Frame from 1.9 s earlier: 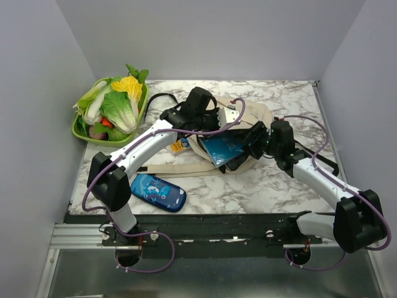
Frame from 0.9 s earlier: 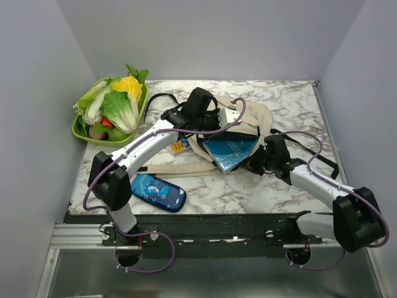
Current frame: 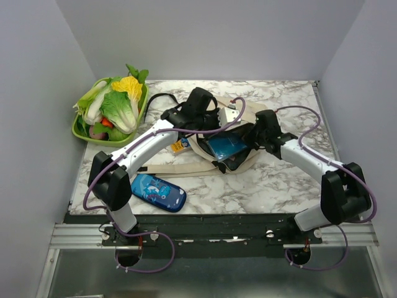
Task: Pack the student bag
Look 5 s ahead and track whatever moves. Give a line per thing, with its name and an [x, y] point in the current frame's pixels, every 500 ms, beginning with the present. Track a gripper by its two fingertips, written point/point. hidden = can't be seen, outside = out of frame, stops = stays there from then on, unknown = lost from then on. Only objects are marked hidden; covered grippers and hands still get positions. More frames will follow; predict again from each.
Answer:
beige backpack: [228, 133] [228, 133] [228, 133] [228, 133] [228, 133] [228, 133] [228, 133] [230, 132] [234, 131] [237, 130] [238, 130]
yellow paperback book: [185, 138] [185, 138] [185, 138] [185, 138] [185, 138] [184, 142] [183, 143] [182, 143] [185, 144] [189, 147] [187, 144]
robot's left gripper: [224, 133]/[224, 134] [186, 106]/[191, 113] [174, 121]/[182, 129] [169, 122]/[179, 132] [177, 127]/[179, 130] [173, 139]/[173, 139] [171, 147]/[171, 147] [171, 137]/[174, 142] [177, 149]/[179, 153] [182, 164]/[183, 168] [171, 141]/[174, 143]
robot's right gripper: [240, 139]/[240, 139] [242, 152]/[244, 153] [240, 153]/[246, 156] [224, 153]/[229, 155] [213, 149]/[216, 150] [202, 153]/[210, 154] [186, 164]/[198, 163] [178, 163]/[193, 164] [186, 158]/[201, 162] [190, 154]/[204, 159] [189, 153]/[203, 158]

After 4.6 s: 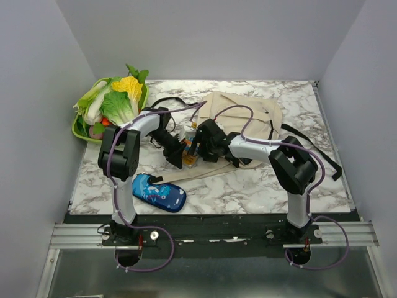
yellow paperback book: [189, 147] [186, 143] [187, 143] [188, 142] [188, 143] [187, 144] [186, 143] [183, 142] [167, 143] [185, 130] [224, 133]
robot's left gripper: [181, 164]/[182, 167] [173, 141]/[176, 144] [176, 144]/[179, 147] [176, 147]/[179, 150] [175, 146]/[178, 150] [175, 146]/[178, 150] [174, 146]/[177, 150] [171, 146]/[174, 150] [173, 139]/[177, 144] [150, 102]/[159, 111] [191, 129]/[196, 143]
robot's right gripper: [189, 153]/[204, 159] [189, 152]/[203, 158] [187, 150]/[201, 156] [186, 147]/[199, 152] [193, 154]/[200, 157] [194, 154]/[198, 156] [188, 152]/[198, 155] [187, 153]/[193, 155] [178, 149]/[178, 149] [185, 126]/[185, 126] [241, 139]/[241, 139]

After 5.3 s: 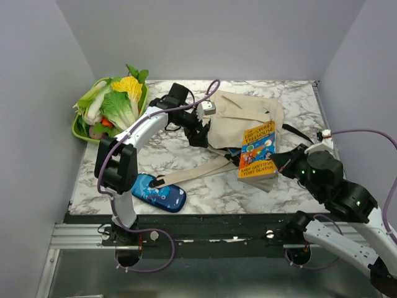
beige backpack: [239, 129] [239, 129] [239, 129] [239, 129] [239, 130] [237, 129] [233, 127] stops
yellow paperback book: [258, 152] [267, 169] [270, 172] [268, 171] [261, 159] [249, 141] [234, 131] [233, 138] [233, 136] [228, 131] [227, 126]
robot's left gripper: [204, 131]/[208, 146] [227, 131]/[228, 149] [228, 138]/[228, 158] [229, 119]/[233, 137] [236, 117]/[236, 117] [235, 122]/[235, 122] [234, 122]/[234, 122] [233, 124]/[233, 124] [233, 123]/[233, 123] [233, 123]/[233, 123] [228, 118]/[230, 122]
robot's right gripper: [273, 154]/[273, 154] [281, 171]/[281, 171] [285, 175]/[285, 175] [284, 176]/[284, 176] [275, 164]/[275, 164] [262, 141]/[262, 141] [249, 133]/[249, 133] [236, 128]/[248, 139] [244, 145]/[249, 150] [234, 135]/[235, 136] [234, 135]/[244, 144]

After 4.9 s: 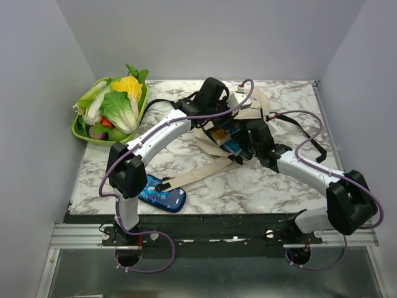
teal blue book: [236, 135] [237, 135] [237, 135] [237, 135] [237, 135] [237, 135] [244, 131] stops
yellow paperback book: [227, 126] hidden [227, 126] [227, 126] [227, 126] [227, 126] [232, 124] stops
blue pencil case: [158, 192] [158, 192] [158, 192] [158, 192] [158, 194] [156, 197] [168, 171] [181, 165] [183, 165] stops
robot's left gripper: [231, 122]/[231, 123] [191, 107]/[197, 118] [140, 116]/[148, 124] [119, 119]/[129, 127] [114, 118]/[124, 128] [126, 128]/[137, 138] [126, 125]/[136, 137] [146, 150]/[154, 162] [160, 153]/[168, 164] [165, 157]/[173, 167] [167, 158]/[174, 169]
robot's right gripper: [233, 135]/[241, 143] [216, 152]/[230, 152] [167, 191]/[176, 173] [149, 193]/[156, 174] [148, 198]/[153, 178] [146, 198]/[151, 178] [159, 161]/[173, 148] [177, 158]/[194, 152] [184, 163]/[200, 159] [182, 167]/[196, 165] [178, 167]/[191, 166]

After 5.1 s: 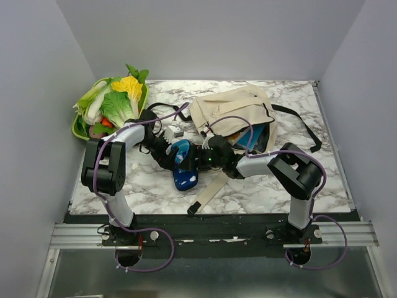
beige backpack: [234, 122] [234, 122] [236, 122] [236, 122] [236, 122] [235, 122] [234, 123] [233, 124] [232, 125] [234, 128] [234, 132]
teal blue book: [247, 130] [247, 130] [247, 130] [247, 130] [247, 130] [247, 130] [247, 130] [245, 131] [239, 133] [241, 135] [239, 138]
yellow paperback book: [235, 124] [235, 124] [235, 124] hidden hidden hidden hidden [235, 126] [232, 128] [232, 130] [231, 132]
blue pencil case: [185, 165] [187, 165] [227, 171] [260, 180] [264, 176] [264, 171] [263, 155] [259, 144] [248, 138] [247, 138] [249, 141]
robot's left gripper: [167, 158]/[175, 169] [170, 139]/[178, 151] [200, 115]/[206, 132] [235, 111]/[241, 129] [236, 124]/[240, 142] [242, 121]/[248, 141] [246, 113]/[246, 113] [246, 117]/[246, 117] [246, 121]/[246, 121] [246, 123]/[246, 123] [246, 128]/[246, 128]
robot's right gripper: [178, 167]/[190, 167] [184, 167]/[190, 167] [223, 173]/[229, 172] [254, 180]/[261, 183] [258, 174]/[266, 178] [259, 173]/[267, 177] [269, 161]/[276, 166] [251, 137]/[258, 141] [246, 131]/[252, 135] [244, 124]/[256, 131] [258, 134]/[273, 143]

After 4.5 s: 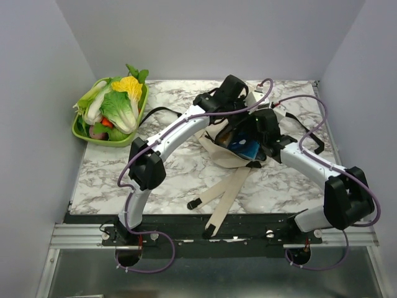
beige backpack: [234, 128] [234, 132] [233, 135] [233, 135] [233, 134] [232, 134] [231, 134] [231, 134] [231, 130] [231, 122] [241, 142]
teal blue book: [241, 135] [239, 138] [237, 140] [236, 140] [235, 140] [235, 140] [235, 140] [234, 139] [233, 137] hidden hidden
blue pencil case: [247, 138] [249, 141] [250, 144] [248, 143] [248, 143] [248, 143] [248, 143] [247, 143] [246, 136] [244, 120] [243, 151]
robot's left gripper: [246, 123]/[246, 123] [246, 128]/[246, 128] [245, 130]/[245, 130] [243, 129]/[243, 129] [242, 128]/[242, 128] [241, 130]/[241, 130] [241, 130]/[241, 130] [240, 130]/[240, 130] [240, 110]/[240, 110] [238, 115]/[238, 115] [242, 142]/[242, 147]
robot's right gripper: [244, 124]/[256, 131] [258, 133]/[272, 142] [258, 149]/[270, 162] [266, 151]/[279, 164] [266, 169]/[278, 181] [262, 161]/[272, 172] [259, 163]/[269, 173] [261, 165]/[261, 165] [262, 145]/[262, 145] [256, 126]/[256, 126] [259, 154]/[272, 165]

